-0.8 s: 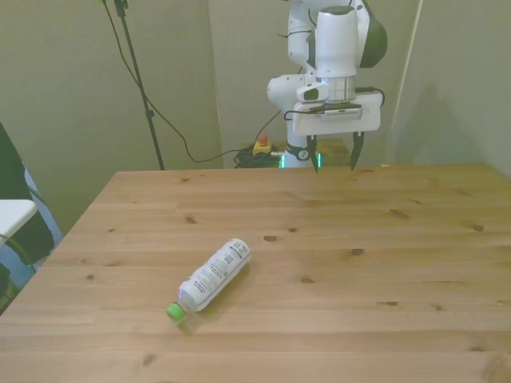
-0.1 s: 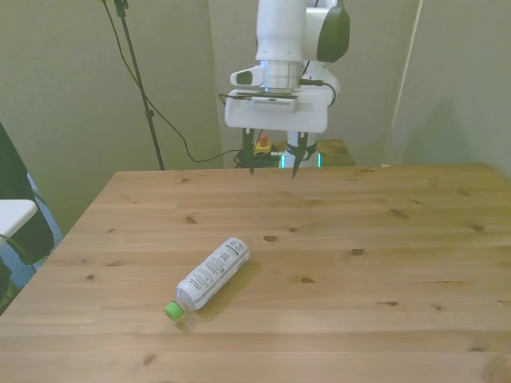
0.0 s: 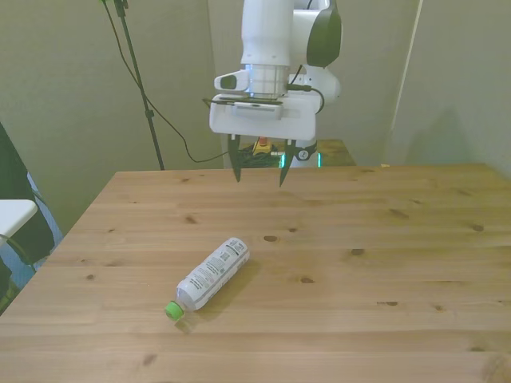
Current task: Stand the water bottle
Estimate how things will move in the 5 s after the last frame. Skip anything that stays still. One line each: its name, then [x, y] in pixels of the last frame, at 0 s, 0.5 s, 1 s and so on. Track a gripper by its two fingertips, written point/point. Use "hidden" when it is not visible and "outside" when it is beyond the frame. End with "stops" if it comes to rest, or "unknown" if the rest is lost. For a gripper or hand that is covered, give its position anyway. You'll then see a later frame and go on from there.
water bottle with green cap: [210, 276] [210, 276] [210, 276] [210, 276] [210, 276] [212, 274] [213, 271] [219, 281] [234, 272] [255, 255] [260, 258]
gripper: [243, 176]/[281, 180] [198, 203]/[238, 213] [164, 247]/[202, 264] [161, 284]/[197, 304] [165, 302]/[201, 322] [167, 302]/[198, 321] [178, 305]/[195, 315] [185, 306]/[195, 313] [195, 272]/[207, 280] [231, 228]/[242, 236] [240, 228]/[251, 236]

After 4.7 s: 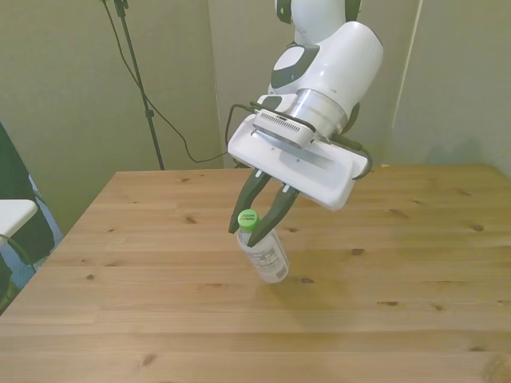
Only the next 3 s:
water bottle with green cap: [263, 250] [258, 263] [252, 277] [250, 282] [254, 278] stops
gripper: [239, 230]/[250, 237] [242, 232]/[252, 241] [231, 245]/[240, 254] [230, 251]/[240, 260] [227, 250]/[244, 267] [229, 216]/[263, 240] [271, 188]/[314, 202]

